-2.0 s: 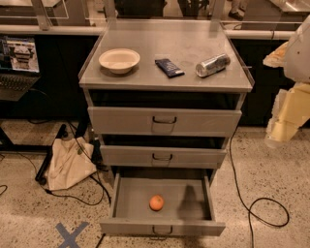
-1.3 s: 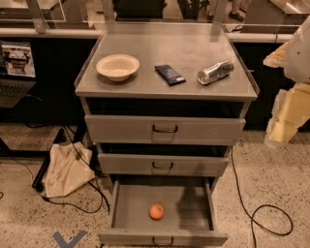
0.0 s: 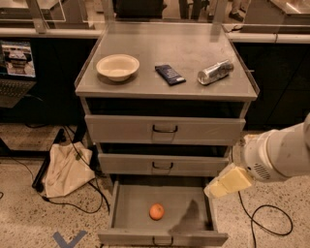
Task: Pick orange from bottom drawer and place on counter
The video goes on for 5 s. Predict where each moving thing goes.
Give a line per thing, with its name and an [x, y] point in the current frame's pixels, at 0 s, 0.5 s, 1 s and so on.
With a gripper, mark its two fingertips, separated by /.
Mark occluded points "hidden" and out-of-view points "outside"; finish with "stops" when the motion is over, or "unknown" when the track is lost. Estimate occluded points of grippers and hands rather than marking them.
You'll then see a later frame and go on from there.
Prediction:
robot gripper with yellow fingers: [206, 193]/[237, 144] [195, 188]/[226, 145] [192, 194]/[224, 151] [186, 201]/[216, 161] [177, 206]/[206, 169] [172, 210]/[199, 174] [169, 215]/[194, 180] [166, 219]/[188, 185] [162, 228]/[180, 197] [162, 229]/[180, 197] [158, 227]/[176, 197]

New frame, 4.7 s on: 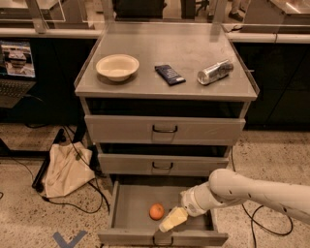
robot gripper with yellow fingers: [161, 229]/[179, 197] [157, 225]/[174, 196] [153, 223]/[170, 197] [150, 222]/[168, 198] [151, 222]/[169, 199] [151, 220]/[168, 199] [151, 218]/[167, 199] [147, 218]/[163, 200] [146, 218]/[162, 202] [146, 219]/[162, 204] [146, 220]/[161, 205]

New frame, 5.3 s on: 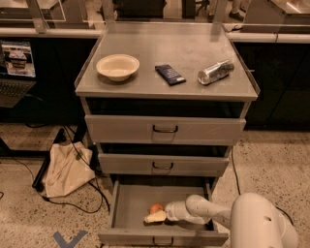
orange: [156, 212] [156, 212] [156, 212] [155, 212] [155, 212] [154, 211] [152, 209] [152, 204] [151, 201] [151, 201] [152, 198]
robot gripper with yellow fingers: [145, 220]/[160, 205] [145, 220]/[158, 205] [146, 218]/[157, 206] [148, 217]/[157, 207] [149, 217]/[157, 207] [148, 217]/[157, 206] [147, 215]/[157, 203] [147, 212]/[158, 199] [145, 210]/[157, 195] [145, 209]/[157, 194] [145, 207]/[157, 190]

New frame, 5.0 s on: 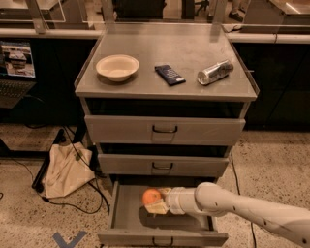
orange: [152, 198] [154, 194] [157, 190] [157, 189] [164, 180] [173, 169] [179, 160] [173, 152] [162, 134] [159, 125] [158, 122]
robot gripper with yellow fingers: [145, 207]/[157, 190] [147, 204]/[160, 185] [150, 201]/[163, 180] [150, 201]/[163, 178] [158, 192]/[168, 168] [167, 182]/[176, 156] [173, 174]/[183, 146] [167, 167]/[177, 137] [157, 151]/[164, 118] [155, 142]/[161, 108] [154, 139]/[160, 105]

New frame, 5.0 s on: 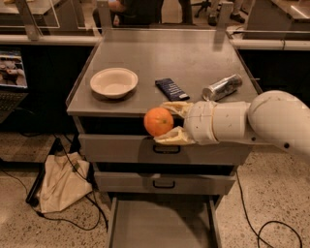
orange: [158, 122] [167, 104] [186, 61] [192, 58] [197, 55] [200, 53] [199, 52] [198, 53] [199, 59] [200, 65] [200, 65]
robot gripper with yellow fingers: [154, 139]/[160, 105] [162, 122]/[170, 86] [182, 81]/[192, 41] [186, 77]/[198, 39] [190, 73]/[205, 37] [192, 70]/[208, 36] [191, 68]/[207, 36] [190, 68]/[206, 37] [192, 74]/[207, 44] [194, 79]/[208, 50] [194, 80]/[208, 50]

